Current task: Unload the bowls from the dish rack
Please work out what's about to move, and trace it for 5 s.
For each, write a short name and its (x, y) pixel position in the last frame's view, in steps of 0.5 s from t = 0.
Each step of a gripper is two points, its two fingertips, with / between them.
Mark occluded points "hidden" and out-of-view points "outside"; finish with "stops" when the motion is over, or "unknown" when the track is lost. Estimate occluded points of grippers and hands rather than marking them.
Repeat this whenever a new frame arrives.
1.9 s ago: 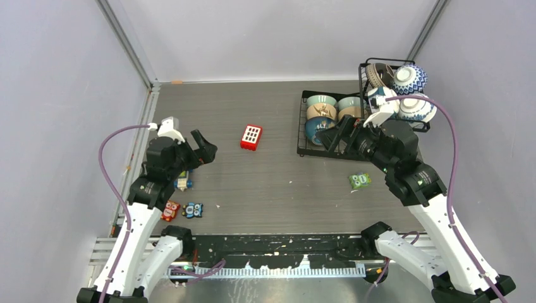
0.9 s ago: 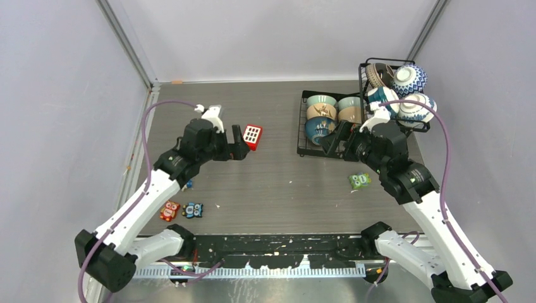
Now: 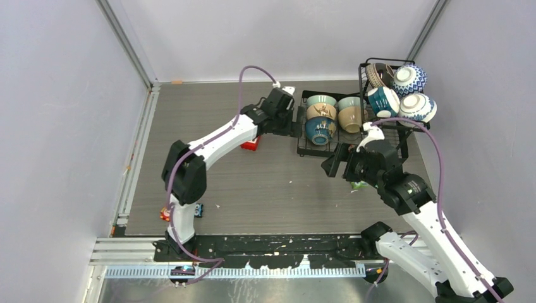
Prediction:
black wire dish rack: (363, 117) (363, 117) (363, 117) (363, 117) (362, 117) (362, 117) (358, 118) (333, 121) (315, 123) (307, 125) (303, 123)
white bowl with blue floral pattern: (417, 108) (417, 108) (417, 108) (417, 108) (417, 108) (417, 109) (412, 110) (386, 114) (367, 118) (360, 118) (355, 116)
blue and white zigzag bowl: (410, 80) (410, 80) (410, 80) (410, 80) (409, 80) (409, 80) (405, 80) (383, 86) (365, 89) (355, 88) (349, 86)
brown patterned bowl: (380, 76) (380, 76) (380, 76) (380, 76) (380, 76) (380, 76) (376, 77) (353, 81) (334, 84) (324, 85) (319, 85)
teal and white bowl: (384, 102) (384, 102) (384, 102) (384, 102) (383, 102) (382, 102) (378, 103) (353, 108) (334, 111) (325, 113) (321, 111)
dark blue glazed bowl: (320, 131) (320, 131) (320, 131) (320, 131) (320, 131) (320, 131) (316, 131) (295, 134) (278, 137) (270, 141) (267, 143)
tan bowl with painted motif: (322, 115) (322, 115) (322, 115) (322, 115) (322, 115) (322, 115) (318, 115) (297, 118) (282, 121) (273, 124) (269, 125)
pale green bowl: (322, 105) (322, 105) (322, 105) (322, 105) (322, 105) (322, 105) (318, 106) (298, 108) (283, 112) (274, 115) (269, 116)
plain beige bowl: (352, 120) (352, 120) (352, 120) (352, 120) (352, 120) (351, 120) (348, 120) (327, 123) (312, 126) (304, 129) (300, 129)
pale green bowl: (351, 108) (351, 108) (351, 108) (351, 108) (351, 108) (350, 108) (347, 108) (328, 112) (313, 114) (304, 116) (299, 116)
robot's left gripper: (281, 131)/(301, 134) (280, 131)/(301, 134) (273, 124)/(293, 125) (281, 126)/(300, 127) (287, 132)/(301, 135) (295, 133)/(299, 134) (295, 133)/(295, 134) (272, 134)/(272, 134) (254, 140)/(255, 140) (247, 145)/(248, 145) (244, 148)/(245, 148)
robot's right gripper: (323, 164)/(346, 166) (383, 117)/(411, 128) (397, 133)/(424, 148) (387, 134)/(415, 148) (385, 134)/(413, 147) (385, 134)/(413, 147) (385, 134)/(414, 147) (377, 129)/(406, 142) (377, 124)/(400, 141) (360, 137)/(375, 154) (348, 134)/(357, 146)

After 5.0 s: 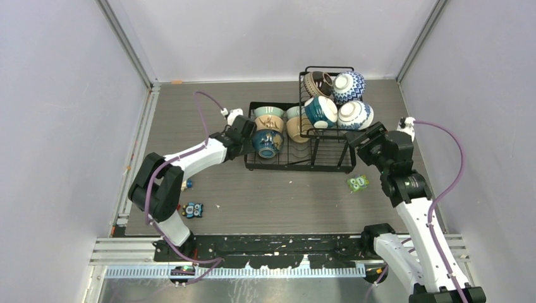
white bowl with blue floral pattern: (355, 116) (348, 108) (345, 105) stops
blue and white zigzag bowl: (348, 86) (339, 80) (336, 78) stops
brown patterned bowl: (318, 85) (310, 80) stops
teal and white bowl: (321, 111) (314, 106) (311, 104) stops
plain beige bowl: (300, 129) (293, 125) stops
pale green bowl: (299, 116) (292, 113) stops
robot's left gripper: (244, 148)/(244, 148) (240, 147)/(241, 147) (236, 145)/(239, 145) (219, 147)/(239, 141) (205, 146)/(228, 139) (215, 152)/(238, 146) (218, 153)/(239, 148) stops
robot's right gripper: (347, 133)/(356, 144) (340, 125)/(347, 134) (337, 123)/(350, 137) (357, 120)/(377, 133) (355, 69)/(368, 87) (370, 85)/(368, 101) (365, 100)/(363, 114) (367, 99)/(363, 111) (365, 97)/(360, 107) (360, 97)/(355, 105) (357, 96)/(353, 103)

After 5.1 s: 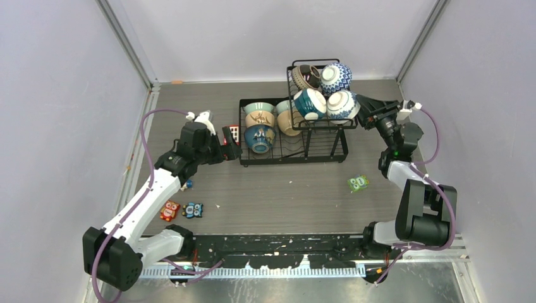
white bowl with blue floral pattern: (343, 105) (342, 105) (342, 105) (345, 101) (352, 88) (329, 95) (309, 131) (282, 150) (284, 174) (292, 188) (286, 199)
robot's left gripper: (219, 154)/(241, 150) (219, 155)/(241, 150) (219, 155)/(241, 150) (219, 155)/(241, 150) (219, 155)/(240, 150) (208, 158)/(231, 153) (194, 157)/(218, 149) (193, 165)/(219, 161) (200, 166)/(224, 165) (221, 176)/(241, 177) (237, 174)/(258, 184)
robot's right gripper: (356, 96)/(353, 102) (353, 98)/(352, 100) (353, 97)/(351, 99) (355, 95)/(354, 97) (365, 79)/(363, 80) (327, 76)/(327, 76) (317, 139)/(318, 138) (274, 165)/(276, 163) (274, 195)/(275, 192) (285, 207)/(285, 204) (284, 218)/(283, 216)

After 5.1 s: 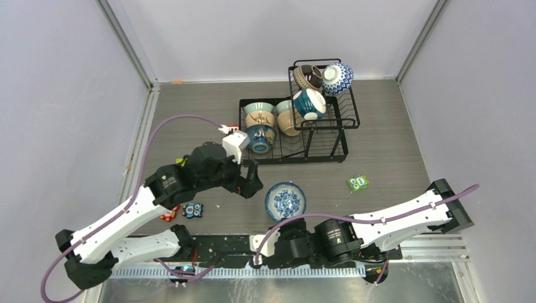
white bowl with blue floral pattern: (285, 203) (283, 204) (282, 205) (280, 205) (274, 201) (242, 173) (211, 151) (201, 132) (198, 113) (199, 106) (200, 108)
robot's left gripper: (241, 173)/(262, 185) (251, 176)/(270, 191) (257, 182)/(271, 194) (269, 192)/(271, 194) (261, 193)/(262, 194) (223, 169)/(224, 169) (190, 156)/(191, 156) (193, 147)/(193, 146) (188, 122)/(189, 121) (191, 115)/(192, 114) (193, 115)/(193, 115)
robot's right gripper: (282, 221)/(282, 218) (280, 222)/(279, 220) (279, 224)/(279, 221) (279, 223)/(278, 221) (267, 238)/(271, 206) (253, 196)/(278, 175) (268, 201)/(292, 186) (270, 214)/(292, 198) (273, 216)/(296, 202) (284, 209)/(308, 197) (286, 206)/(311, 195)

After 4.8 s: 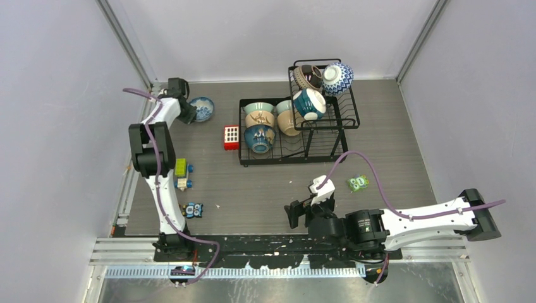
robot's left gripper: (193, 120)/(193, 119) (194, 115)/(194, 114) (192, 121)/(199, 109) (186, 110)/(198, 91) (194, 128)/(214, 120) (206, 148)/(224, 141) (212, 153)/(230, 145) (214, 155)/(231, 147) (216, 157)/(232, 148) stops
robot's right gripper: (286, 206)/(310, 195) (291, 203)/(316, 192) (293, 201)/(318, 190) (282, 198)/(307, 182) (292, 116)/(325, 107) (359, 64)/(378, 80) (377, 67)/(378, 84) (372, 65)/(370, 79) (367, 68)/(363, 80) (361, 65)/(356, 77) (357, 65)/(353, 77)

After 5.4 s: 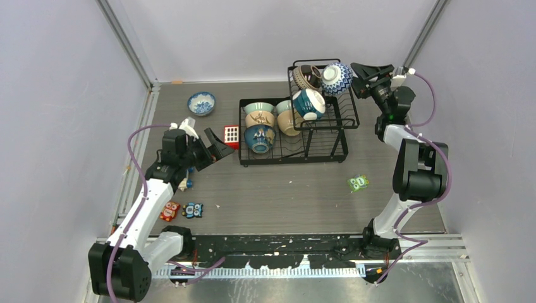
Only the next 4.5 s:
robot's right gripper: (351, 65)/(348, 76) (349, 66)/(346, 76) (347, 67)/(345, 75) (345, 66)/(343, 73) (343, 66)/(341, 72) (341, 69)/(340, 72) (341, 69)/(340, 72) (343, 69)/(342, 72) (346, 71)/(345, 73) (349, 72)/(348, 74)

